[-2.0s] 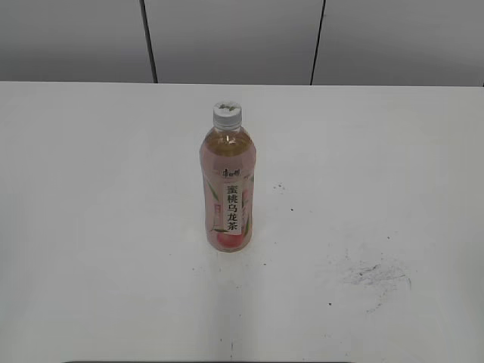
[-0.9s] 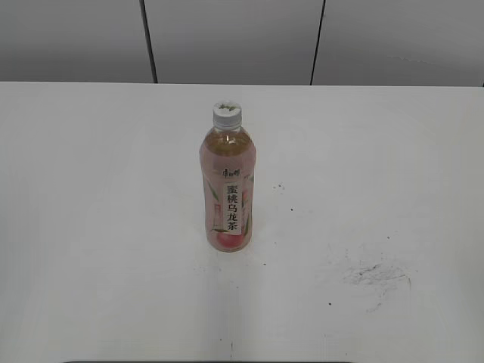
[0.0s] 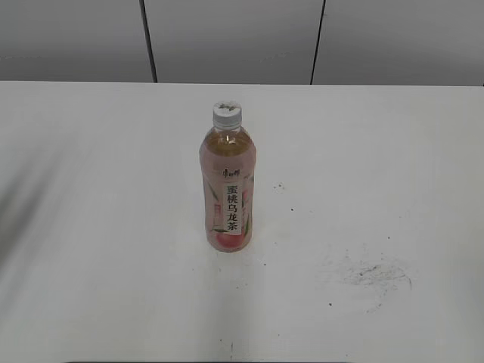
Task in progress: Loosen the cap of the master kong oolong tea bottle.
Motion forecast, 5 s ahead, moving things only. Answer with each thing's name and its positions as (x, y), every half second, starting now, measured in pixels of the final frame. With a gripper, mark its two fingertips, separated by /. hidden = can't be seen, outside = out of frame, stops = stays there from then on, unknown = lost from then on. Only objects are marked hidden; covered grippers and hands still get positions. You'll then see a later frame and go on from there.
robot's left gripper: outside (81, 115)/(102, 125) (125, 108)/(149, 137) (181, 120)/(197, 154) (215, 137)/(231, 165) (244, 136)/(261, 164) (247, 145)/(264, 169) (250, 147)/(264, 168) (253, 151)/(266, 173) stops

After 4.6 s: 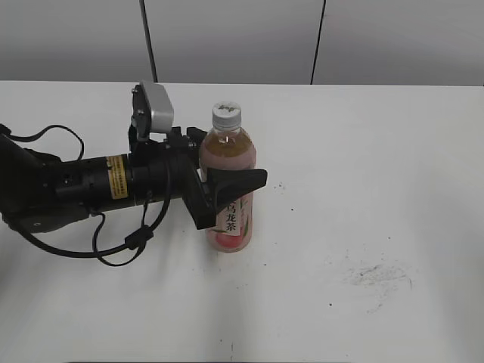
pink oolong tea bottle: (228, 181) (228, 181) (228, 181) (229, 185) (233, 195) (235, 208) stops
white bottle cap: (227, 115) (227, 115) (227, 115) (229, 121) (233, 135) (235, 148) (235, 150) stops
robot's left gripper: (253, 151)/(266, 173) (253, 151)/(266, 173) (253, 150)/(266, 173) (254, 152)/(266, 175) (263, 169)/(270, 198) (267, 189)/(270, 220) stops
robot's right gripper: outside (475, 95)/outside (268, 29)/(295, 21) (223, 68)/(253, 57) (230, 58)/(260, 47) (210, 62)/(242, 53) (221, 118)/(251, 105) (218, 139)/(253, 126) (217, 150)/(251, 136) (217, 150)/(247, 138) (224, 148)/(242, 141)

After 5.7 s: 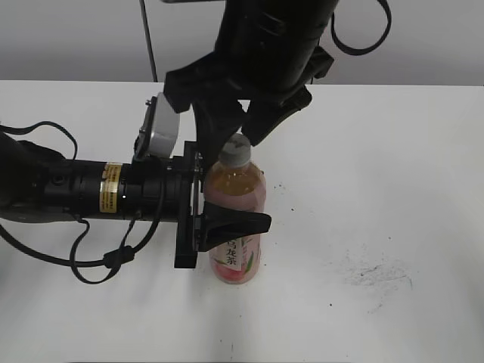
robot's right gripper: (209, 155)/(245, 141) (221, 154)/(243, 144) (225, 156)/(241, 142) (235, 158)/(236, 137) (242, 158)/(226, 138) (246, 155)/(222, 139) (243, 157)/(227, 111) (211, 135)/(254, 112) (212, 162)/(259, 149) (224, 163)/(249, 155) (232, 168)/(244, 149)

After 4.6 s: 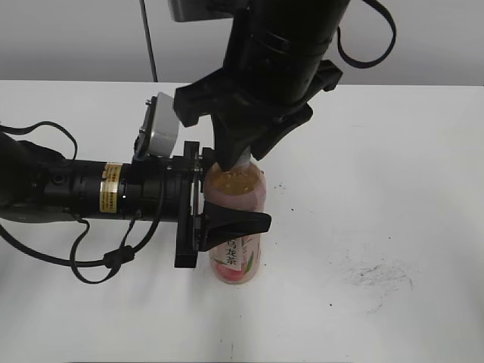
robot's left gripper: (266, 187)/(270, 219) (267, 189)/(270, 221) (267, 195)/(269, 228) (267, 192)/(269, 225) stops
robot's right gripper: (225, 164)/(248, 155) (237, 169)/(239, 147) (240, 169)/(215, 152) (245, 165)/(215, 149) (236, 146)/(223, 104) (210, 115)/(248, 96) (211, 151)/(250, 137) (214, 164)/(242, 154) (207, 151)/(241, 140) (208, 145)/(238, 135) (207, 146)/(244, 133)

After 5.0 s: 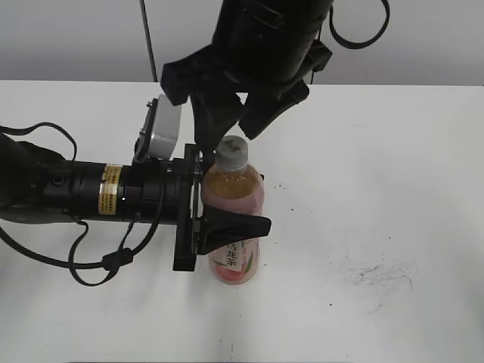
robot's right gripper: (207, 146)/(243, 133) (209, 161)/(245, 147) (214, 155)/(240, 144) (211, 166)/(243, 152) (222, 165)/(242, 152) (234, 167)/(229, 145) (245, 161)/(218, 148) (256, 155)/(227, 139) (269, 164)/(247, 120) (249, 156)/(279, 122) (220, 124)/(273, 111)

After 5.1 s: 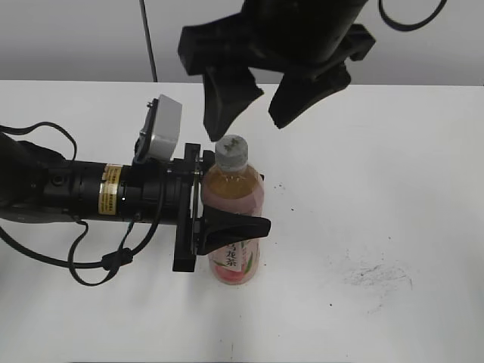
robot's right gripper: (216, 136)/(270, 124) (212, 157)/(264, 146) (210, 170)/(259, 148) (213, 172)/(257, 152) (204, 165)/(248, 146) (197, 153)/(241, 134) (202, 156)/(245, 136) (204, 156)/(246, 135) (204, 157)/(246, 135) (216, 165)/(255, 143) (217, 164)/(249, 146)

